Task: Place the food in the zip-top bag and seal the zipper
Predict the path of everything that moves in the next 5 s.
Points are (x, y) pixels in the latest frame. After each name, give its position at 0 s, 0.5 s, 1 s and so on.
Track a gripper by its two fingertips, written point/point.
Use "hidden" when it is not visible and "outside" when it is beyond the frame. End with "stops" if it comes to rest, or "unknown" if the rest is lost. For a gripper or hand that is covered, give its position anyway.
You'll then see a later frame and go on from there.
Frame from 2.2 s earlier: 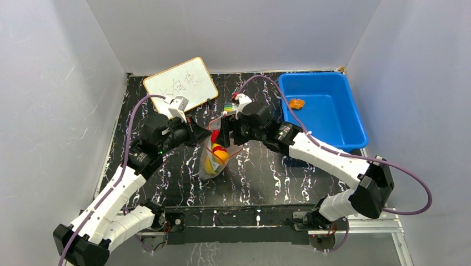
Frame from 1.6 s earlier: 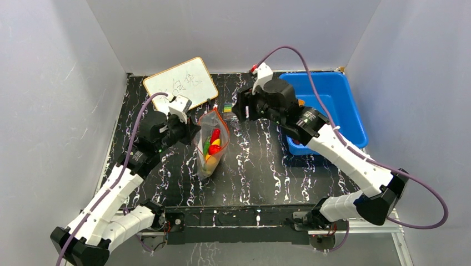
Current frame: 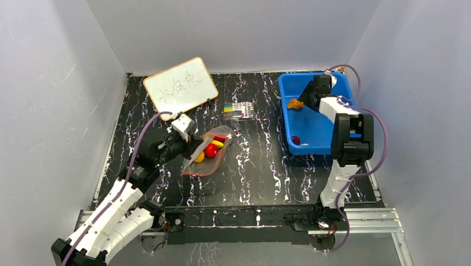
clear zip-top bag with orange zipper: (208, 152) (208, 152) (208, 152) (208, 152) (208, 152) (208, 152) (208, 152) (206, 150) (208, 145) (207, 138) (199, 134)
orange toy fried chicken piece: (296, 104) (294, 103) (294, 101) (296, 105) (297, 107) (297, 105) (297, 107) (303, 106) (308, 100) (287, 95) (244, 107)
long green toy chili: hidden hidden hidden hidden hidden hidden hidden (201, 148) (204, 147) (204, 143) (195, 136)
red toy tomato: (210, 151) (210, 151) (210, 151) (210, 151) (210, 151) (210, 151) (210, 151) (210, 151) (213, 151) (212, 146) (202, 140)
red toy chili pepper: (220, 139) (220, 139) (220, 139) (220, 139) (220, 139) (220, 139) (220, 139) (220, 141) (220, 141) (216, 136) (208, 127)
round yellow-orange toy fruit: (199, 157) (199, 157) (199, 157) (198, 157) (198, 157) (198, 157) (198, 157) (197, 157) (201, 157) (202, 154) (193, 149)
yellow toy banana: (211, 146) (211, 146) (211, 146) (211, 146) (210, 146) (210, 146) (210, 146) (208, 147) (209, 148) (208, 145) (198, 139)
robot's left gripper: (203, 139)/(203, 139) (203, 139)/(203, 139) (202, 139)/(202, 139) (201, 138)/(201, 138) (201, 138)/(201, 138) (201, 138)/(201, 138) (201, 138)/(201, 138) (202, 136)/(202, 136) (203, 126)/(203, 126) (198, 119)/(198, 119) (192, 113)/(192, 113)
robot's right gripper: (301, 100)/(309, 104) (299, 102)/(305, 105) (297, 101)/(301, 103) (299, 103)/(302, 104) (301, 105)/(309, 110) (300, 104)/(306, 108) (301, 104)/(304, 106) (307, 108)/(310, 110) (317, 98)/(320, 99) (295, 92)/(298, 93) (253, 102)/(255, 102)

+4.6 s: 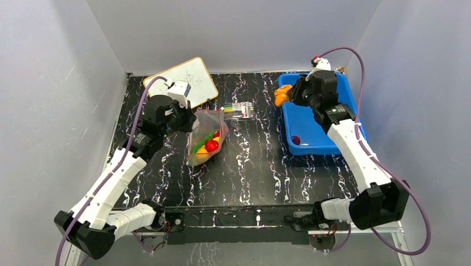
clear zip-top bag with orange zipper: (207, 137) (198, 133) (205, 141) (207, 143) (208, 144) (210, 148) (210, 152) stops
orange toy fried chicken piece: (283, 95) (239, 108) (218, 125) (217, 132) (215, 143) (215, 148) stops
dark red toy plum: (296, 140) (296, 140) hidden hidden hidden hidden (296, 140) (296, 140) (295, 137) (291, 133) (290, 132)
long green toy chili: (203, 143) (194, 135) (200, 143) (201, 146) (201, 154) (202, 160) (201, 163) (201, 164) (201, 165) (201, 164) (204, 156)
red toy tomato: (211, 146) (201, 140) (208, 147) (210, 150) (210, 147) (210, 151) stops
red toy chili pepper: (216, 135) (207, 126) (209, 135) (211, 137) (211, 131) (214, 134) (216, 136) stops
round yellow-orange toy fruit: (202, 154) (192, 148) (198, 153) (200, 156) (205, 159) (203, 161) stops
yellow toy banana: (207, 144) (197, 138) (202, 145) (200, 149) (198, 153) (197, 155) stops
robot's left gripper: (195, 117)/(195, 117) (194, 115)/(194, 115) (204, 123)/(204, 123) (207, 126)/(207, 126) (207, 125)/(207, 125) (209, 134)/(209, 134) (211, 140)/(211, 140) (209, 142)/(209, 142) (208, 143)/(208, 143) (206, 142)/(206, 142) (203, 139)/(203, 139)
robot's right gripper: (289, 92)/(291, 93) (244, 106)/(247, 105) (223, 122)/(225, 122) (222, 129)/(224, 129) (218, 133)/(226, 130) (227, 119)/(238, 114) (271, 100)/(282, 99) (282, 115)/(289, 116) (283, 109)/(286, 109) (278, 104)/(291, 107) (302, 104)/(315, 108)

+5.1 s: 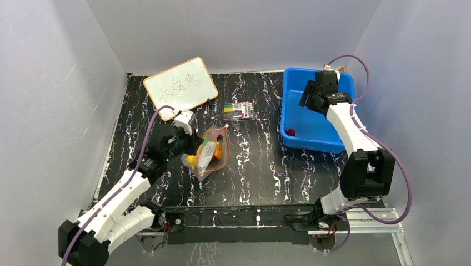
white toy garlic: hidden hidden hidden hidden hidden (309, 131) (311, 117) (272, 107) (237, 121) (222, 132) (220, 140)
robot's left gripper: (203, 139)/(203, 139) (197, 128)/(197, 128) (200, 135)/(200, 135) (204, 136)/(204, 136) (204, 137)/(204, 137) (203, 138)/(203, 138) (202, 135)/(202, 135) (204, 132)/(204, 132) (208, 131)/(208, 131) stops
robot's right gripper: (303, 104)/(315, 108) (301, 125)/(315, 129) (300, 130)/(316, 133) (294, 138)/(309, 140) (300, 144)/(306, 144) (310, 126)/(314, 126) (311, 115)/(315, 115) (291, 109)/(294, 110) (254, 119)/(257, 119) (224, 134)/(226, 135) (218, 141)/(221, 142)

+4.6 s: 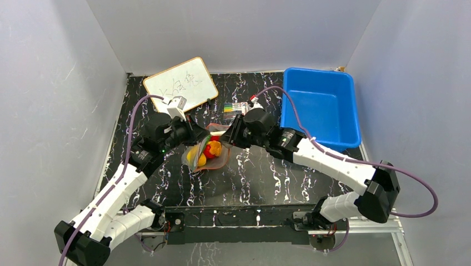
clear zip-top bag with orange zipper: (207, 148) (208, 150) (210, 151) (209, 153) (208, 156) (209, 157) (210, 154) (212, 149) (211, 147) (212, 145) (215, 143)
blue plastic bin: (319, 109) (319, 109) (319, 109) (319, 109) (319, 109) (320, 109) (321, 109) (318, 107) (319, 95) (323, 98) (318, 104)
white toy garlic: (220, 134) (220, 141) (219, 149) (219, 155) (218, 160) (219, 161) (220, 158) (221, 154) (220, 153) (222, 150) (224, 146)
dark red toy plum: hidden hidden hidden hidden (290, 132) (291, 133) (297, 135) (304, 141) hidden hidden (290, 128)
round yellow-orange toy fruit: (200, 160) (203, 163) (206, 166) (206, 168) (203, 169) (205, 170) (205, 168) (204, 165) (203, 164) (205, 164) (210, 163)
yellow toy banana: (194, 154) (196, 157) (198, 159) (198, 161) (197, 162) (197, 162) (197, 161) (197, 159) (197, 159) (198, 159) (202, 160)
robot's left gripper: (209, 132)/(209, 132) (209, 132)/(209, 132) (207, 133)/(207, 133) (206, 137)/(206, 137) (203, 140)/(203, 140) (205, 140)/(205, 140) (208, 132)/(208, 132) (211, 128)/(211, 128) (209, 128)/(209, 128) (207, 122)/(207, 122) (206, 122)/(206, 122)
robot's right gripper: (220, 140)/(223, 141) (214, 142)/(221, 145) (217, 146)/(228, 145) (242, 125)/(254, 124) (277, 110)/(290, 111) (279, 111)/(289, 110) (288, 114)/(290, 114) (288, 121)/(289, 119) (291, 115)/(293, 113) (290, 110)/(292, 109) (274, 99)/(286, 98)

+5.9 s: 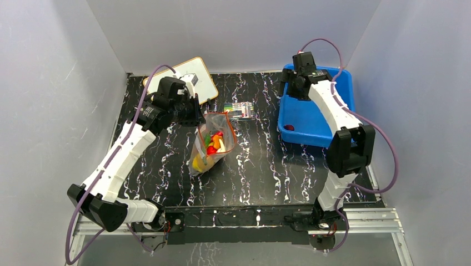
clear zip-top bag with orange zipper: (213, 143) (214, 140) (214, 140) (214, 140) (214, 140) (215, 138) (218, 136) (217, 141) (218, 148) (219, 154) (219, 157)
orange toy fried chicken piece: (216, 141) (218, 139) (219, 138) (219, 138) (219, 138) (220, 137) (223, 135) (224, 139) (228, 147) (230, 152) (226, 154)
white toy garlic: (222, 146) (223, 143) (224, 143) (224, 143) (224, 142) (225, 141) (227, 140) (226, 147) (228, 156) (231, 161) (230, 161)
dark red toy plum: (289, 128) (289, 128) hidden hidden hidden hidden hidden hidden (244, 126) (235, 137) (222, 163)
long green toy chili: (207, 145) (209, 144) (209, 143) (209, 143) (209, 143) (210, 142) (212, 140) (212, 144) (215, 150) (217, 156) (216, 155)
red toy tomato: (211, 150) (213, 148) (213, 147) (213, 147) (213, 147) (214, 146) (217, 144) (216, 148) (219, 154) (222, 158) (220, 160)
red toy chili pepper: (219, 135) (220, 133) (220, 133) (220, 133) (220, 133) (221, 131) (225, 129) (227, 133) (230, 140) (232, 145) (228, 145)
round yellow-orange toy fruit: (207, 162) (208, 160) (208, 159) (208, 159) (208, 159) (209, 158) (212, 155) (211, 158) (212, 162) (215, 167) (212, 171)
yellow toy banana: (199, 159) (201, 157) (202, 157) (202, 157) (202, 156) (202, 155) (205, 153) (204, 155) (208, 156) (209, 161) (206, 165)
robot's left gripper: (205, 121)/(205, 121) (206, 118)/(206, 118) (206, 118)/(206, 118) (207, 118)/(207, 118) (208, 118)/(208, 118) (209, 116)/(209, 116) (211, 116)/(211, 116) (211, 120)/(211, 120) (215, 128)/(215, 128) (218, 135)/(218, 135) (218, 139)/(218, 139)
robot's right gripper: (281, 96)/(296, 99) (288, 113)/(303, 117) (285, 126)/(299, 129) (288, 132)/(297, 133) (294, 113)/(303, 115) (295, 108)/(303, 110) (263, 98)/(272, 98) (248, 113)/(256, 112) (238, 133)/(244, 131) (226, 146)/(233, 143) (227, 148)/(239, 144)

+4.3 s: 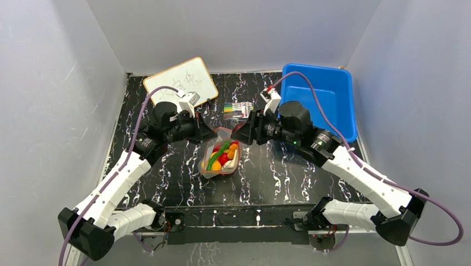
clear zip-top bag with orange zipper: (219, 154) (219, 156) (220, 161) (222, 167) (221, 173) (220, 175) (217, 172) stops
orange toy fried chicken piece: (231, 151) (227, 153) (227, 158) (231, 165) (233, 172) (234, 176) (236, 176) stops
white toy garlic: (231, 161) (231, 161) (230, 166) (229, 175) (227, 182) (229, 183) (229, 181) stops
dark red toy plum: (238, 129) (226, 155) (219, 170) (216, 175) (214, 180) (214, 182) (211, 180) (206, 177) stops
long green toy chili: (218, 156) (216, 155) (216, 159) (217, 165) (217, 171) (217, 172) (211, 170) (203, 168) stops
red toy tomato: (223, 158) (221, 159) (221, 163) (223, 169) (223, 174) stops
red toy chili pepper: (233, 145) (229, 145) (230, 150) (236, 157) (241, 165) (243, 169) (245, 171) (248, 173) stops
round yellow-orange toy fruit: (216, 166) (213, 170) (211, 173) (210, 175) (209, 178) (210, 178) (213, 177) (216, 174) stops
yellow toy banana: (210, 160) (207, 164) (208, 166) (213, 165) (215, 167) (216, 169) (217, 173) (218, 178) stops
robot's left gripper: (217, 134)/(217, 134) (218, 137)/(218, 137) (217, 141)/(217, 141) (220, 147)/(220, 147) (220, 155)/(220, 155) (221, 154)/(221, 154) (220, 153)/(220, 155) (217, 147)/(218, 157) (223, 147)/(223, 157) (231, 152)/(231, 159) (234, 156)/(234, 157)
robot's right gripper: (232, 137)/(239, 135) (228, 147)/(238, 144) (232, 147)/(242, 140) (255, 155)/(260, 141) (249, 172)/(250, 159) (241, 172)/(242, 161) (240, 168)/(240, 168) (237, 161)/(237, 161) (233, 160)/(233, 160) stops

